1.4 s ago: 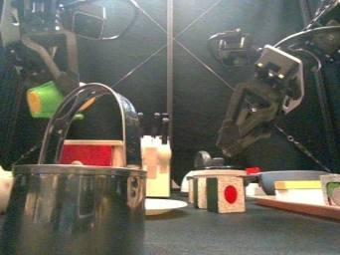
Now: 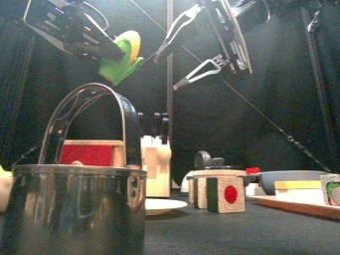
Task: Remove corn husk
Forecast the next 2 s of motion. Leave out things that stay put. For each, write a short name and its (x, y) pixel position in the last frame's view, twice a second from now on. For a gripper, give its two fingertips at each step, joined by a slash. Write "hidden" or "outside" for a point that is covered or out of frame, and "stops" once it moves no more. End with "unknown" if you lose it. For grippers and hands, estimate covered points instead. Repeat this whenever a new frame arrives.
toy corn cob with green husk: (122, 58) (120, 59) (118, 62) (121, 67) (122, 68)
left gripper: (125, 55)/(122, 58) (124, 56)/(121, 59) (124, 59)/(120, 62) (128, 67)/(124, 69) (129, 69)/(125, 71)
right gripper: (156, 61)/(174, 88) (142, 60)/(160, 89) (135, 64)/(150, 89) (136, 73)/(139, 78) (136, 78)/(138, 82)

